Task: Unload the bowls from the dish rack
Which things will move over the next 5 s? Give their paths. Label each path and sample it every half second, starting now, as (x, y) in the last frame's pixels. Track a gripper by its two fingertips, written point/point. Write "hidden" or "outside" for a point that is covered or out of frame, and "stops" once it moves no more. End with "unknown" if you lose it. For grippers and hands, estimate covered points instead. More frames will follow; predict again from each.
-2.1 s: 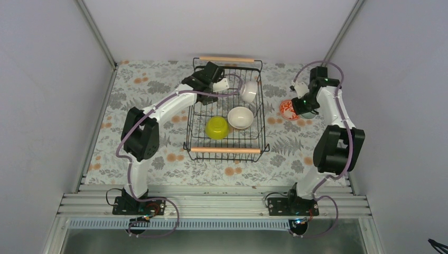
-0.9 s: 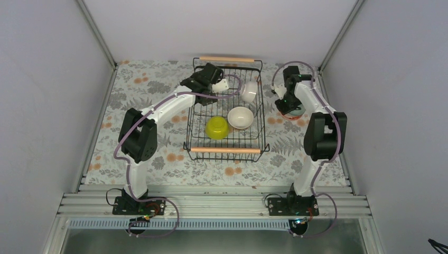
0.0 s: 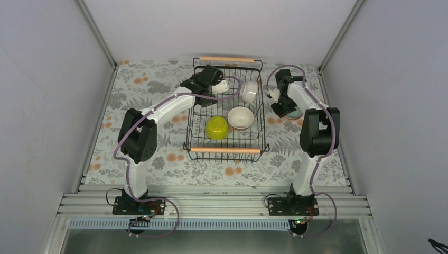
wide cream bowl: (240, 118) (240, 118) (240, 118) (240, 118) (240, 118) (240, 118) (238, 119) (236, 121) (235, 119) (232, 106) (198, 92)
robot's left gripper: (204, 77)/(210, 97) (204, 80)/(210, 100) (205, 80)/(211, 100) (215, 80)/(222, 101) (228, 90)/(232, 109) (229, 99)/(233, 115) (231, 110)/(233, 121) (235, 113)/(235, 115) (235, 112)/(235, 113) (232, 95)/(232, 96) (209, 68)/(209, 70)
robot's right gripper: (282, 115)/(283, 114) (280, 117)/(286, 113) (279, 101)/(290, 95) (271, 96)/(283, 90) (272, 97)/(284, 91) (272, 99)/(284, 93) (272, 102)/(284, 96) (272, 104)/(283, 98) (273, 103)/(285, 97) (276, 102)/(289, 96) (276, 108)/(288, 102)

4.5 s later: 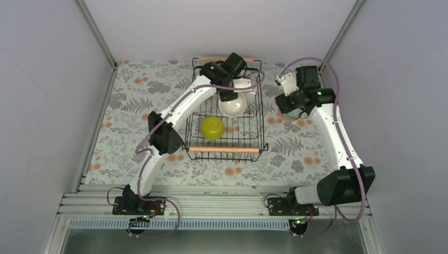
wide cream bowl: (232, 105) (196, 91) (168, 88) (166, 101) (163, 113) stops
lime green bowl: (212, 128) (212, 128) (212, 128) (212, 128) (212, 128) (212, 128) (212, 128) (212, 128) (213, 127) (217, 119) (222, 109)
robot's left gripper: (231, 92)/(231, 93) (204, 68)/(204, 69) (156, 82)/(156, 84) (155, 101)/(156, 102) (157, 111)/(158, 112) (159, 113)/(160, 114) (158, 103)/(163, 111) (154, 92)/(161, 102) (156, 76)/(166, 90) (158, 75)/(169, 90) (158, 78)/(171, 94)
robot's right gripper: (276, 103)/(289, 97) (276, 109)/(288, 102) (271, 104)/(285, 95) (242, 108)/(254, 94) (222, 122)/(231, 105) (219, 127)/(227, 107) (219, 129)/(225, 109) (214, 131)/(219, 111) (208, 131)/(212, 113) (212, 123)/(218, 105) (217, 118)/(223, 99)

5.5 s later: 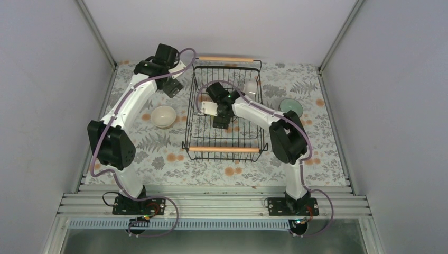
robot's left gripper: (159, 72)/(175, 89) (158, 75)/(174, 92) (158, 77)/(174, 93) (158, 77)/(174, 93) (158, 79)/(175, 95) (159, 81)/(175, 97) stops
robot's right gripper: (219, 125)/(221, 105) (218, 121)/(219, 101) (219, 116)/(221, 97) (216, 112)/(218, 93) (217, 114)/(221, 94) (218, 113)/(222, 93) (218, 109)/(222, 90) (218, 111)/(222, 92) (219, 110)/(223, 92) (220, 109)/(223, 92) (221, 105)/(224, 90)

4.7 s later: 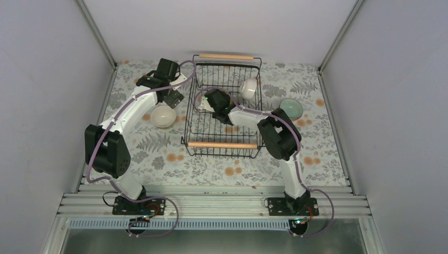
lime green bowl: hidden hidden (221, 92) (221, 92) hidden hidden (223, 86) (225, 85) (229, 84) (233, 83) (236, 81)
robot's right gripper: (221, 109)/(223, 93) (220, 95)/(225, 79) (224, 89)/(232, 73) (223, 104)/(231, 85) (219, 106)/(224, 87) (219, 102)/(224, 84) (218, 97)/(223, 79) (216, 93)/(222, 75) (217, 86)/(223, 68) (222, 84)/(229, 67) (229, 79)/(236, 62)

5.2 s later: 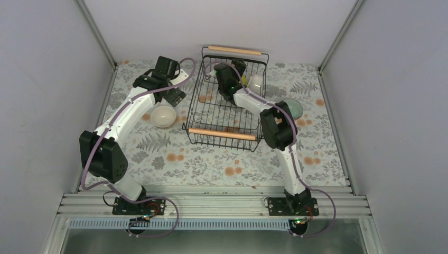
lime green bowl: (237, 81) (235, 82) (234, 82) (234, 82) (234, 81) (236, 81) (237, 81) hidden (263, 61) (292, 66) hidden
robot's right gripper: (236, 78)/(243, 61) (241, 76)/(247, 64) (233, 73)/(243, 60) (229, 88)/(237, 78) (229, 93)/(236, 85) (231, 94)/(234, 91) (230, 92)/(230, 91) (225, 77)/(225, 77) (248, 70)/(249, 70) (278, 91)/(279, 91) (294, 106)/(295, 106)

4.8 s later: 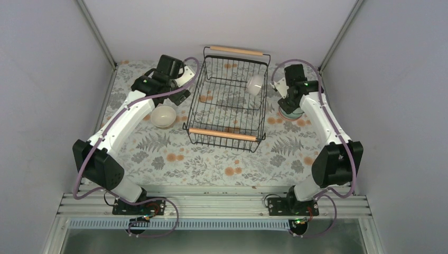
robot's left gripper: (167, 75)/(184, 93) (168, 77)/(184, 95) (168, 79)/(184, 97) (168, 79)/(184, 97) (169, 79)/(184, 97) (169, 80)/(184, 98) (170, 80)/(185, 98) (178, 74)/(193, 93) (183, 80)/(196, 99) stops
robot's right gripper: (290, 104)/(291, 103) (295, 108)/(295, 107) (288, 110)/(288, 110) (286, 111)/(287, 111) (282, 111)/(283, 110) (280, 113)/(285, 109) (277, 103)/(284, 97) (264, 80)/(264, 79) (257, 78)/(258, 77) (262, 88)/(263, 87) (261, 85)/(261, 84)

